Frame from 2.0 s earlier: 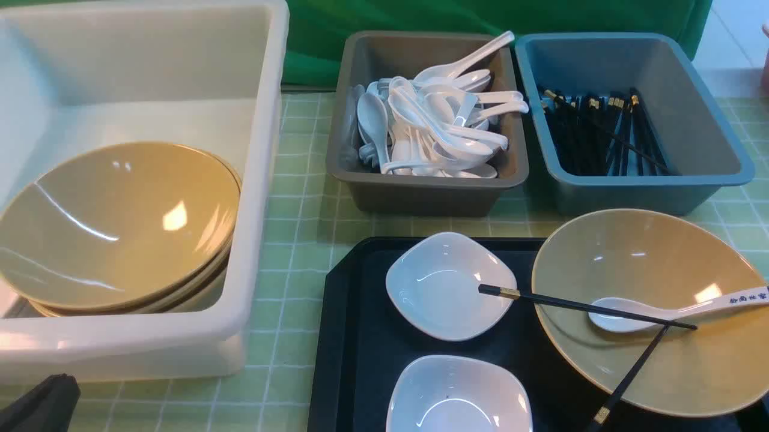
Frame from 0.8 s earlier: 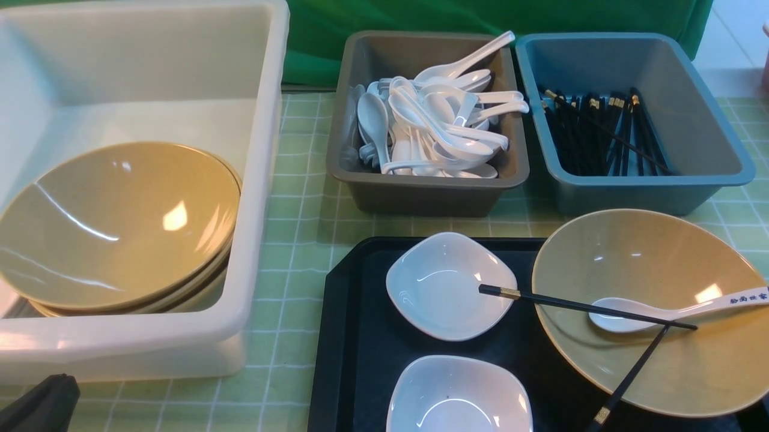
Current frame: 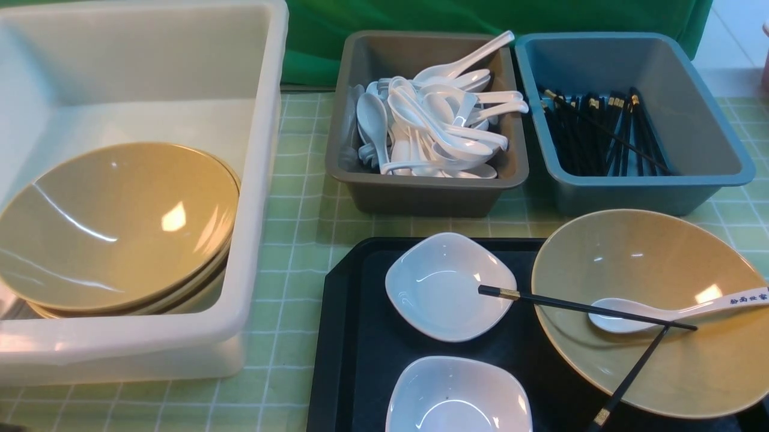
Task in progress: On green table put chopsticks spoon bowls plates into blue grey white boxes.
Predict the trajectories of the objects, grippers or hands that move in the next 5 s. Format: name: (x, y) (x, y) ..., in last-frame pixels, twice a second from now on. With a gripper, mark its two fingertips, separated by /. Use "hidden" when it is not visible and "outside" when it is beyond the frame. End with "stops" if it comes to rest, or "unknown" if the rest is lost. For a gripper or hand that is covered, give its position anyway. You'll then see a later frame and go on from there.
black chopstick with gold band: (588, 307) (588, 307) (588, 307) (588, 307) (588, 307) (585, 296) (583, 284) (587, 278) (593, 265) (608, 150) (624, 101)
black chopstick with gold band: (626, 382) (626, 382) (626, 382) (626, 382) (626, 381) (610, 352) (588, 314) (588, 295) (593, 271) (608, 151) (627, 102)
robot's left gripper: outside outside (75, 157)/(75, 157) (305, 298)/(305, 298) (312, 308)/(312, 308) (310, 309)/(310, 309) (310, 309)/(310, 309) (310, 307)/(310, 307) (310, 307)/(310, 307) (321, 275)/(321, 275) (299, 184)/(299, 184)
robot's right gripper: outside outside outside (667, 300)/(673, 275) (661, 365)/(655, 305) (627, 326)/(633, 274) (610, 301)/(624, 252) (605, 291)/(613, 268) (605, 291)/(608, 284) (595, 131)/(602, 128) (617, 46)/(623, 47)

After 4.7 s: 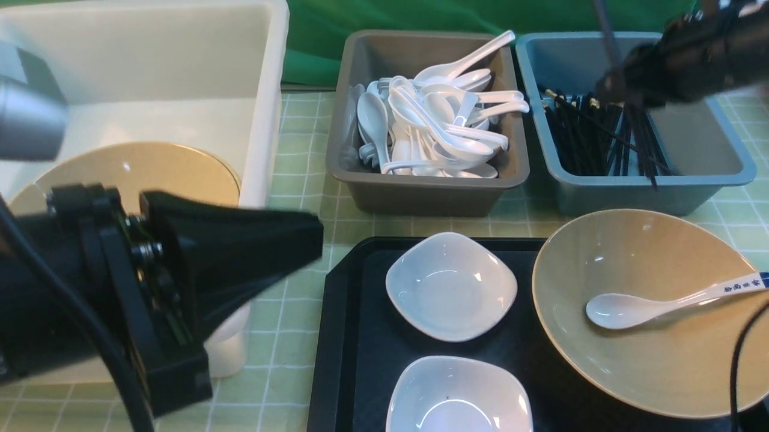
black chopstick with gold band: (626, 91) (623, 106) (620, 120) (616, 134) stops
black chopstick with gold band: (627, 92) (627, 107) (627, 122) (627, 137) stops
white spoon with blue print: (673, 304) (673, 304) (673, 304) (673, 304) (673, 304) (673, 305) (664, 281) (549, 128) (451, 77) (432, 101) (430, 102)
robot's left gripper: (315, 232)/(315, 232) (299, 183)/(299, 183) (302, 189)/(302, 189) (311, 211)/(311, 211) (326, 253)/(326, 253) (331, 272)/(331, 272) (332, 275)/(332, 275) (314, 222)/(314, 222) (308, 210)/(309, 210) (308, 255)/(308, 255) (373, 297)/(374, 298)
robot's right gripper: (618, 70)/(625, 69) (605, 84)/(612, 85) (602, 91)/(626, 94) (659, 137)/(664, 105) (688, 286)/(679, 251) (678, 313)/(668, 281) (671, 302)/(669, 293) (510, 99)/(514, 92) (442, 70)/(454, 65) (482, 55)/(500, 39) (709, 17)/(711, 14)

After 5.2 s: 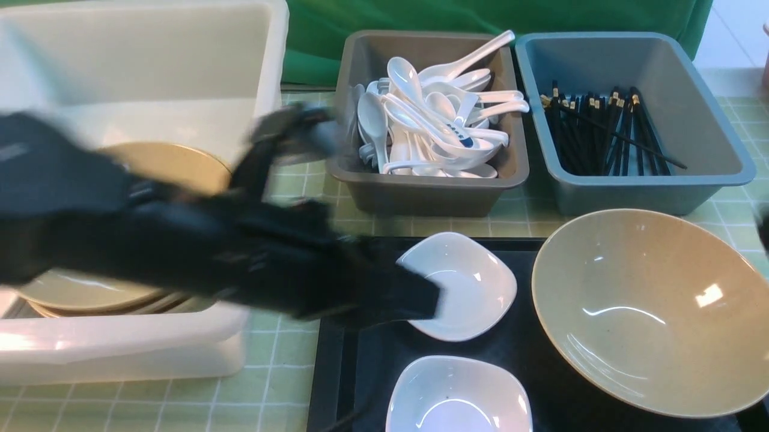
large tan bowl: (657, 312) (647, 322) (638, 332) (390, 207) (161, 135) (97, 177) (104, 195) (111, 214) stops
robot's left gripper: (420, 303)/(431, 307) (522, 286)/(571, 291) (548, 294)/(549, 294) (388, 81)/(389, 81) outside outside outside outside/(28, 233) outside/(48, 172) (231, 224)/(299, 223) (377, 299)/(433, 306)
robot's right gripper: outside outside outside (669, 124)/(673, 119) (369, 167)/(372, 160) (366, 175)/(370, 167) (372, 190)/(376, 179) (414, 172)/(420, 158) (550, 191)/(555, 172) (617, 280)/(624, 259) (632, 283)/(634, 277)

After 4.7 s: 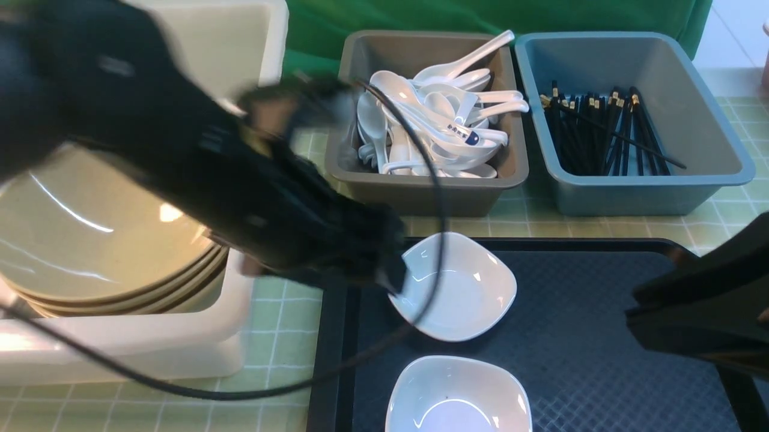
small white square dish: (451, 286) (451, 286) (451, 286) (305, 238) (123, 179) hidden hidden hidden hidden hidden hidden
robot's left gripper: (331, 274)/(393, 280) (383, 272)/(435, 284) (388, 284)/(428, 295) (406, 264)/(407, 264) (227, 151)/(229, 150) outside outside outside outside outside/(17, 121) (331, 344)/(381, 358)
robot's right gripper: (628, 280)/(636, 259) (633, 282)/(634, 278) (632, 282)/(633, 279) (629, 273)/(631, 269) (548, 197)/(549, 193) (452, 143)/(455, 139) (451, 144)/(454, 139) (451, 144)/(454, 139) (451, 145)/(454, 138) (466, 175)/(470, 166) (592, 202)/(595, 184)

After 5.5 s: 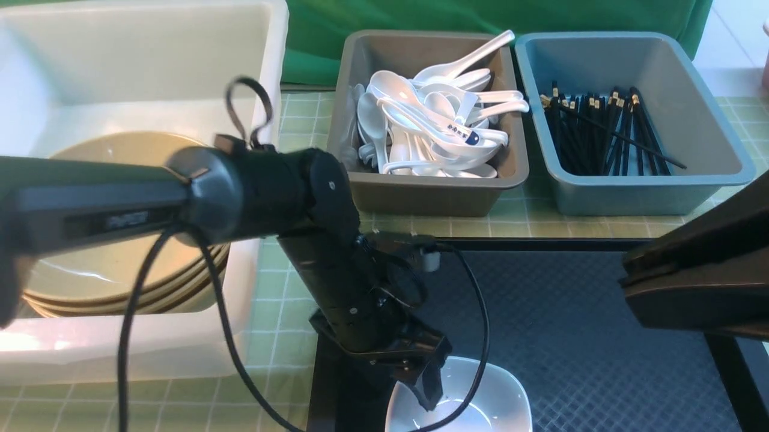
small white square dish: (459, 409) (375, 322) (151, 102) hidden hidden hidden hidden hidden hidden hidden hidden
robot's left gripper: (391, 387)/(430, 402) (420, 365)/(421, 365) (65, 94)/(66, 94) outside outside outside outside outside outside/(13, 131) (88, 149)/(90, 149) (4, 418)/(4, 418)
robot's right gripper: (625, 233)/(627, 212) (632, 264)/(633, 239) (565, 209)/(569, 186) (493, 228)/(497, 206) (493, 233)/(496, 207) (485, 230)/(489, 202) (483, 236)/(487, 206) (485, 243)/(489, 211) (505, 223)/(512, 192) (752, 104)/outside outside

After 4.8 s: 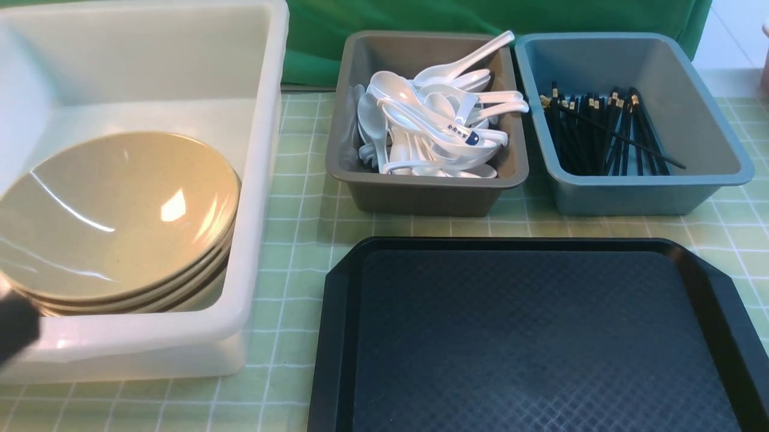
robot's left gripper: (25, 319)/(25, 319) outside outside (1, 343)/(1, 343) (38, 391)/(38, 391) (44, 390)/(44, 390) stops

